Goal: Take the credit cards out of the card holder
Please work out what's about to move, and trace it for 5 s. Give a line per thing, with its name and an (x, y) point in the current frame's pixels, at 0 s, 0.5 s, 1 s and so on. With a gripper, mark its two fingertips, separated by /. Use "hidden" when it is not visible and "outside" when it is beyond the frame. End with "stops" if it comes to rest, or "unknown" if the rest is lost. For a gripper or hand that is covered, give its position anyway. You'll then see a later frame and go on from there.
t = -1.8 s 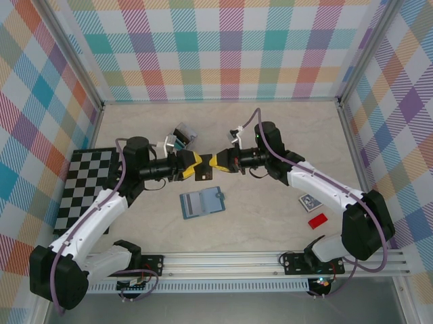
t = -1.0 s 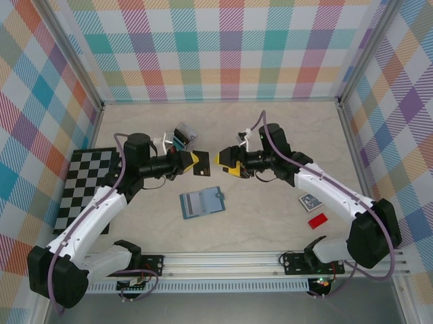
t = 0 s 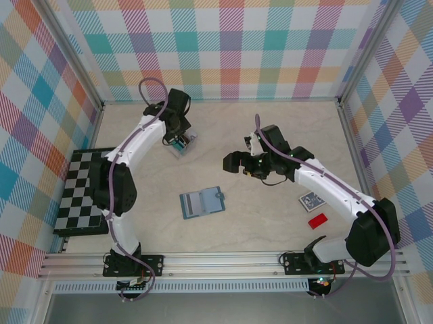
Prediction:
robot's left gripper: (177, 132)/(177, 132) (180, 129)/(180, 129) (178, 132)/(178, 132) (175, 134)/(180, 130) (176, 134)/(188, 125) (163, 149)/(183, 137) (160, 179)/(180, 167) (167, 198)/(185, 186) (174, 202)/(186, 193) (181, 202)/(187, 196) (184, 204)/(188, 200)
robot's right gripper: (224, 167)/(243, 172) (225, 171)/(244, 175) (226, 172)/(245, 177) (227, 173)/(246, 179) (228, 174)/(248, 179) (232, 178)/(252, 184) (218, 193)/(239, 195) (201, 199)/(222, 199) (193, 201)/(209, 199) (200, 201)/(215, 198) (204, 202)/(215, 199)

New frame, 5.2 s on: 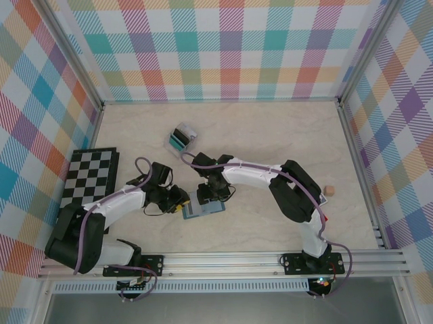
white patterned credit card: (193, 204) (194, 204) (195, 203) (196, 202) (199, 201) (208, 200) (210, 200) stops
robot's left gripper: (184, 205)/(188, 202) (185, 206)/(190, 202) (188, 203)/(191, 200) (189, 202)/(192, 199) (193, 198)/(195, 195) (200, 197)/(205, 192) (203, 194)/(210, 188) (196, 198)/(199, 195) (199, 199)/(202, 197) stops
robot's right gripper: (204, 202)/(215, 199) (204, 203)/(216, 200) (204, 203)/(216, 200) (204, 203)/(216, 200) (206, 194)/(217, 192) (211, 190)/(223, 188) (216, 189)/(227, 187) (210, 194)/(213, 193) (214, 199)/(216, 198) (215, 201)/(218, 200) (216, 201)/(219, 201)

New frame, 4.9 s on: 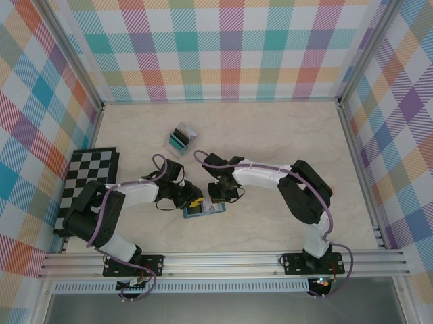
white patterned credit card: (212, 200) (212, 201) (212, 201) (207, 201) (206, 200) (206, 201) (205, 201) (192, 201) (195, 177) (203, 160) (204, 153)
robot's left gripper: (200, 201)/(203, 199) (202, 199)/(205, 197) (203, 199)/(204, 198) (199, 199)/(199, 199) (197, 200)/(198, 199) (196, 201)/(200, 198) (198, 201)/(200, 199) (190, 197)/(190, 197) (189, 174)/(189, 174) (200, 154)/(200, 154) (200, 150)/(200, 150)
robot's right gripper: (216, 201)/(219, 201) (216, 202)/(219, 202) (216, 202)/(219, 202) (216, 202)/(219, 202) (215, 200)/(218, 200) (212, 202)/(215, 202) (210, 204)/(213, 203) (212, 202)/(216, 202) (209, 173)/(222, 176) (207, 157)/(216, 167) (204, 150)/(207, 156)

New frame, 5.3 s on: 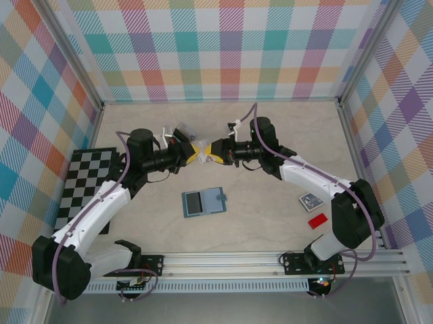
white patterned credit card: (202, 151) (214, 155) (206, 142) (200, 136) (193, 132) (188, 130) stops
robot's left gripper: (198, 150)/(198, 150) (175, 175)/(189, 161) (154, 193)/(171, 176) (157, 196)/(174, 178) (159, 198)/(175, 180) (159, 198)/(176, 180) (159, 198)/(176, 181) (160, 199)/(178, 184) (175, 200)/(192, 187) (182, 200)/(191, 193) (183, 204)/(187, 200)
robot's right gripper: (206, 152)/(207, 154) (216, 156)/(216, 156) (210, 145)/(210, 145) (193, 123)/(193, 123) (191, 128)/(191, 128) (189, 127)/(193, 125) (195, 132)/(204, 130) (215, 175)/(232, 172) (216, 196)/(235, 197) (208, 200)/(219, 202) (199, 201)/(204, 201)

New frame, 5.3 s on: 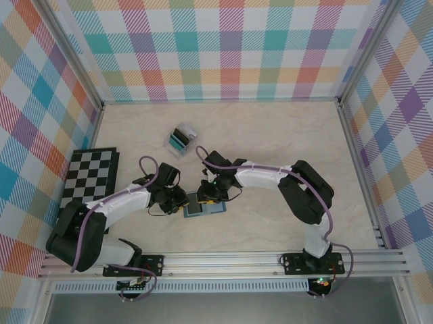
dark credit card with stripe: (194, 203) (194, 203) (194, 203) (194, 203) (198, 203) (199, 203) (199, 204) (199, 204) (208, 200) (213, 197) (215, 189)
robot's left gripper: (184, 206)/(187, 203) (185, 206)/(187, 204) (185, 206)/(186, 205) (186, 206)/(186, 206) (184, 208)/(185, 207) (186, 201)/(187, 200) (191, 204)/(191, 204) (191, 204)/(191, 204) (191, 204)/(191, 204) (188, 201)/(190, 199) (191, 193)/(195, 190)
robot's right gripper: (199, 202)/(204, 202) (200, 203)/(204, 204) (200, 204)/(203, 205) (200, 205)/(201, 205) (205, 204)/(205, 204) (207, 206)/(207, 206) (205, 205)/(208, 205) (202, 204)/(205, 204) (211, 199)/(212, 199) (215, 197)/(215, 197) (216, 189)/(217, 189)

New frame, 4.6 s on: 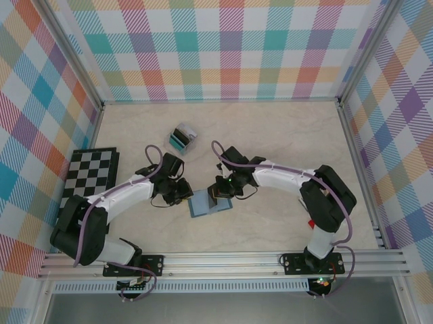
dark credit card with stripe: (214, 196) (216, 187) (219, 166) (209, 162) (209, 161) (194, 149) (183, 139) stops
robot's left gripper: (188, 198)/(190, 196) (192, 193)/(196, 190) (193, 178)/(202, 168) (203, 163)/(206, 158) (204, 158)/(204, 158) (183, 151)/(183, 151) (176, 131)/(176, 131) (179, 129)/(179, 129) (180, 132)/(180, 132) (178, 131)/(178, 131) (175, 134)/(182, 129)
robot's right gripper: (215, 196)/(216, 196) (218, 188)/(218, 188) (224, 168)/(224, 168) (216, 163)/(216, 163) (215, 162)/(218, 166) (230, 161)/(248, 167) (238, 172)/(258, 178) (239, 174)/(259, 180) (239, 177)/(259, 183) stops

